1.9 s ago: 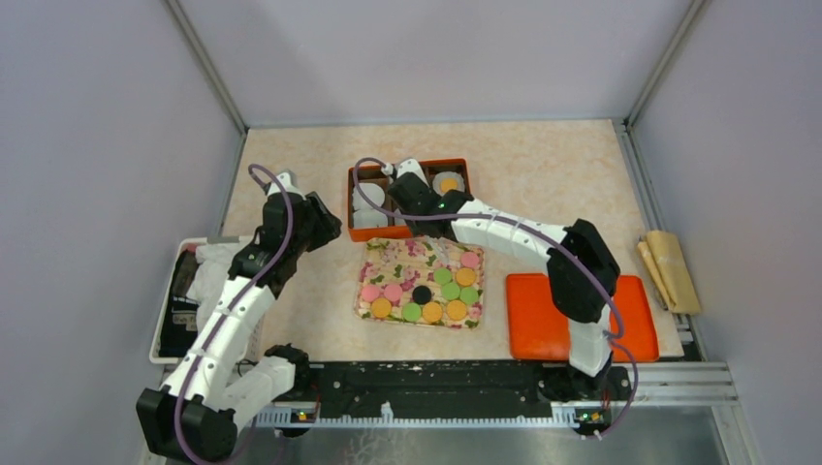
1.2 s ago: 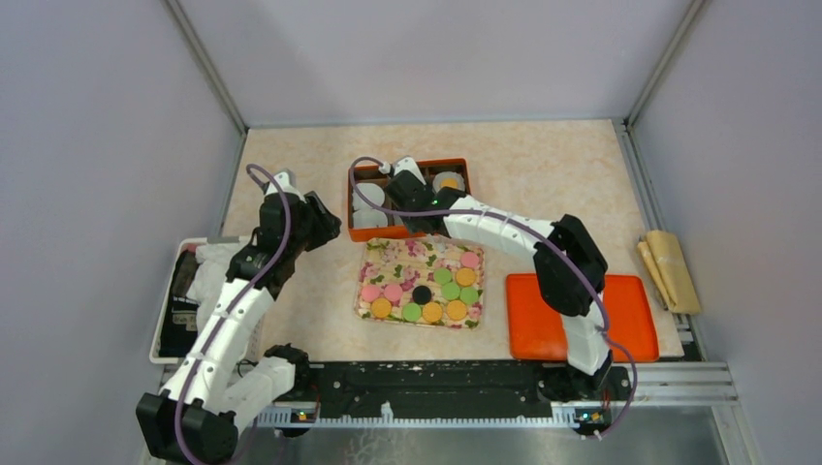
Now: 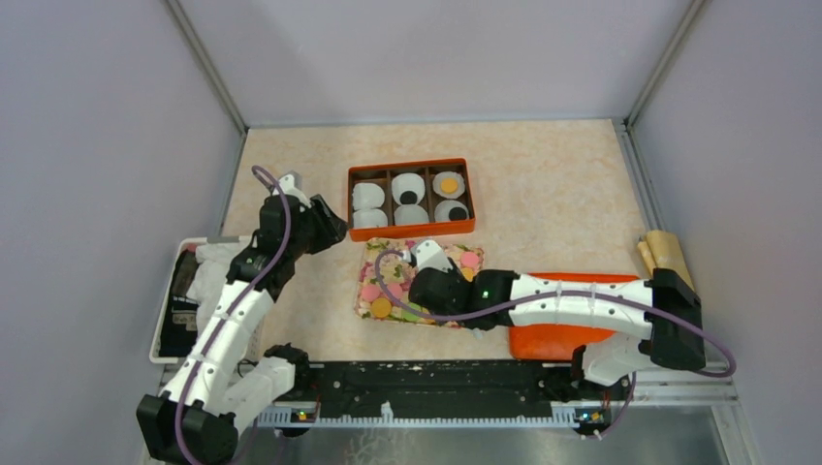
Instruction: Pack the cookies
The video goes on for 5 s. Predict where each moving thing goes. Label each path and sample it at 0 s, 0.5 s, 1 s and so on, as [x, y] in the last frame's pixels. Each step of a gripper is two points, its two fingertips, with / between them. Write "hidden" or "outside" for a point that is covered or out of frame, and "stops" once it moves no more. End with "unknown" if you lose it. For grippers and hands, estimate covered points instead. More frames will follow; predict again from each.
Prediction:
metal tongs: [452, 301] [456, 331] [452, 330] [442, 312] hidden hidden [425, 227] [427, 231] [433, 232] [447, 248] [466, 282]
robot's left gripper: [330, 231]/[346, 224] [333, 232]/[349, 225] [334, 233]/[350, 227] [340, 219]/[355, 213] [327, 212]/[343, 206] [327, 221]/[343, 214] [329, 223]/[345, 217] stops
robot's right gripper: [437, 302]/[451, 291] [441, 331]/[457, 320] [441, 330]/[454, 322] [420, 296]/[434, 288] [411, 264]/[425, 256] [408, 236]/[421, 228] [416, 224]/[429, 218] [421, 234]/[434, 228] [419, 235]/[436, 227] [430, 235]/[449, 227] [458, 294]/[476, 285]

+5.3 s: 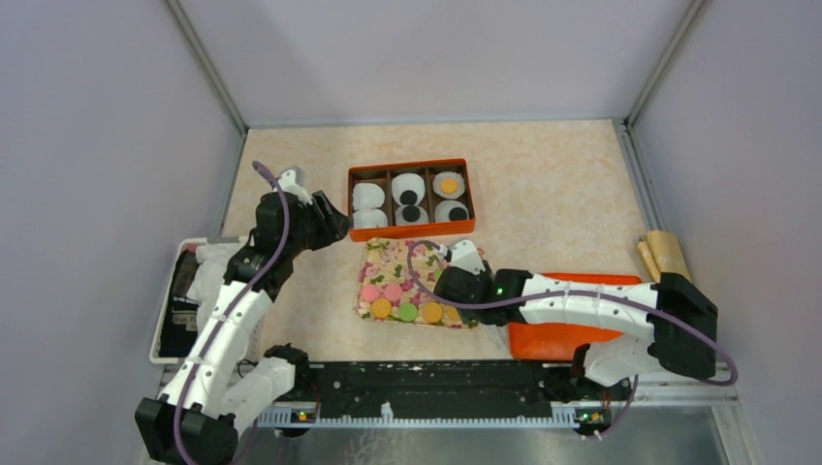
metal tongs: [477, 301] [475, 306] [475, 310] [475, 314] [475, 318] [483, 309] [481, 314] [481, 317] [455, 284] [428, 251] [390, 217]
robot's left gripper: [334, 226]/[350, 220] [333, 226]/[349, 220] [332, 230]/[349, 224] [333, 233]/[349, 227] [333, 234]/[349, 228] [334, 234]/[350, 228] [334, 234]/[350, 228] [334, 233]/[350, 228] [331, 233]/[347, 227] [306, 214]/[325, 205] [300, 212]/[318, 202]
robot's right gripper: [467, 304]/[485, 296] [462, 306]/[480, 298] [456, 314]/[474, 305] [464, 315]/[472, 311] [467, 313]/[479, 307] [474, 307]/[494, 299] [472, 311]/[490, 304] [477, 313]/[493, 308] [459, 307]/[473, 301] [421, 255]/[435, 249] [382, 221]/[394, 214]

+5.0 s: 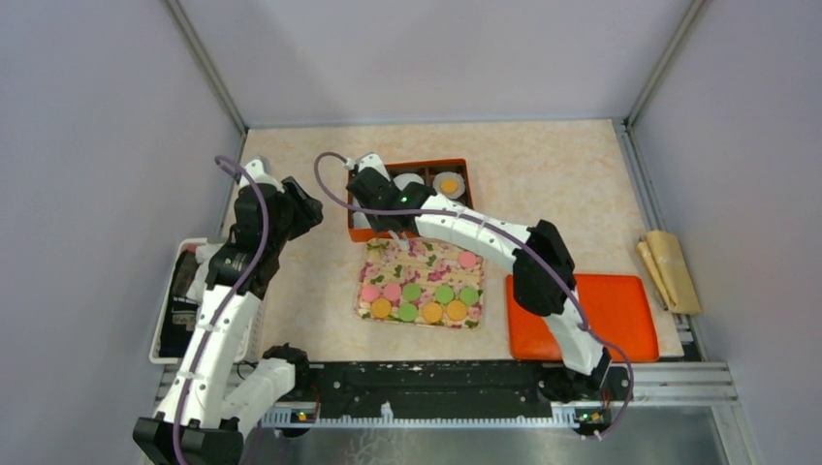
metal tongs: [387, 215] [383, 206] [387, 209] [406, 228] [438, 273] [454, 313] [452, 322] [447, 323] [425, 293] [395, 255] [386, 246]
robot's left gripper: [299, 213]/[318, 203] [298, 215]/[317, 206] [297, 217]/[316, 207] [297, 217]/[317, 207] [305, 219]/[324, 210] [310, 221]/[328, 211] [311, 223]/[329, 214] [311, 225]/[330, 216] [310, 225]/[329, 216] [304, 226]/[323, 217] [302, 226]/[322, 217]
robot's right gripper: [381, 219]/[393, 212] [377, 213]/[388, 207] [376, 216]/[391, 208] [397, 221]/[412, 212] [423, 276]/[439, 264] [439, 319]/[456, 307] [436, 326]/[453, 314] [443, 325]/[454, 317] [418, 292]/[430, 284] [393, 243]/[404, 236] [384, 250]/[393, 243]

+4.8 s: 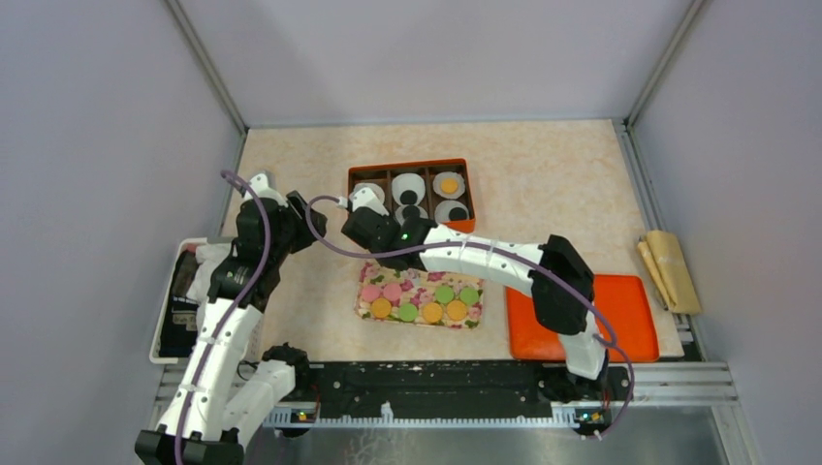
metal tongs: [388, 245] [384, 247] [386, 246] [394, 245] [477, 216] [543, 187] [553, 190] stops
robot's left gripper: [303, 226]/[323, 217] [301, 226]/[321, 217] [301, 226]/[321, 217] [301, 226]/[321, 217] [310, 225]/[326, 218] [325, 225]/[341, 218] [329, 228]/[345, 221] stops
robot's right gripper: [385, 246]/[395, 238] [383, 251]/[393, 244] [381, 252]/[396, 241] [393, 246]/[400, 241] [468, 208]/[477, 205] [553, 192]/[562, 192] [549, 194]/[557, 193] [549, 194]/[564, 192] [545, 185]/[568, 182] [513, 197]/[535, 197] [512, 257]/[533, 257]

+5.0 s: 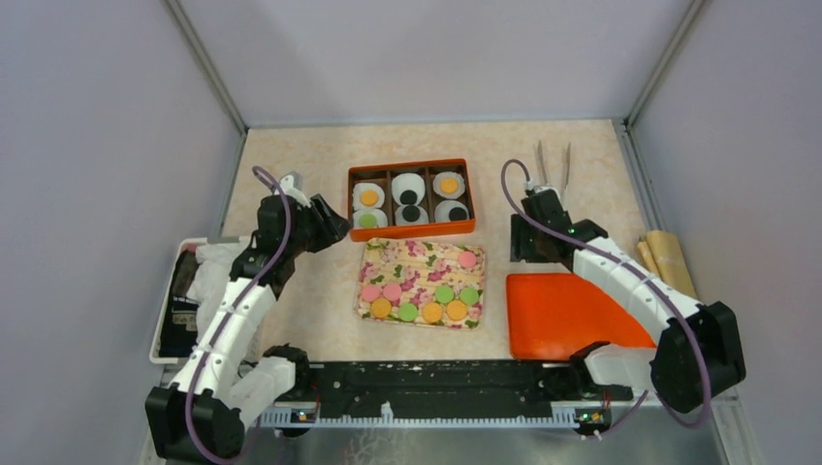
orange box lid: [581, 317] [581, 317] [579, 318] [569, 320] [540, 319] [493, 297] [446, 276] [419, 258] [423, 252] [425, 247] [424, 244]
robot's left gripper: [335, 230]/[349, 223] [338, 232]/[353, 225] [343, 233]/[357, 228] [348, 235]/[363, 230] [365, 240]/[380, 236] [377, 247]/[387, 247] [385, 256]/[395, 253] [391, 263]/[393, 262] [390, 264]/[391, 263] [393, 234]/[395, 232] [390, 237]/[393, 236]
robot's right gripper: [514, 254]/[536, 254] [499, 304]/[514, 303] [506, 302]/[507, 302] [498, 313]/[498, 313] [468, 316]/[468, 316] [411, 314]/[411, 314] [380, 308]/[381, 307] [368, 311]/[368, 311] [364, 310]/[370, 299] [376, 316]/[386, 299] [392, 304]/[401, 293]

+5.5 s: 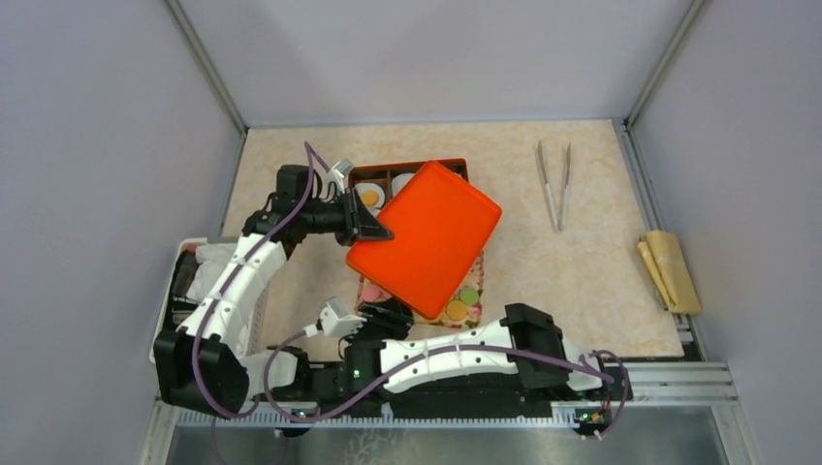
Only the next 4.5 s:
orange box lid: [424, 240] [421, 247] [421, 245] [427, 223] [433, 199] [439, 174] [454, 95] [406, 136] [389, 161] [399, 171]
robot's left gripper: [390, 237]/[392, 236] [391, 239]/[394, 237] [390, 238]/[392, 237] [386, 236]/[391, 233] [370, 158]/[381, 156] [341, 166]/[341, 166] [318, 161]/[318, 161] [323, 177]/[323, 177] [330, 195]/[330, 195] [338, 201]/[338, 201]
robot's right gripper: [393, 301]/[401, 291] [382, 308]/[391, 295] [397, 288]/[405, 279] [401, 279]/[404, 277] [418, 248]/[422, 246] [442, 187]/[447, 185] [464, 107]/[469, 106] [433, 131]/[435, 132] [424, 154]/[425, 156] [433, 166]/[434, 168]

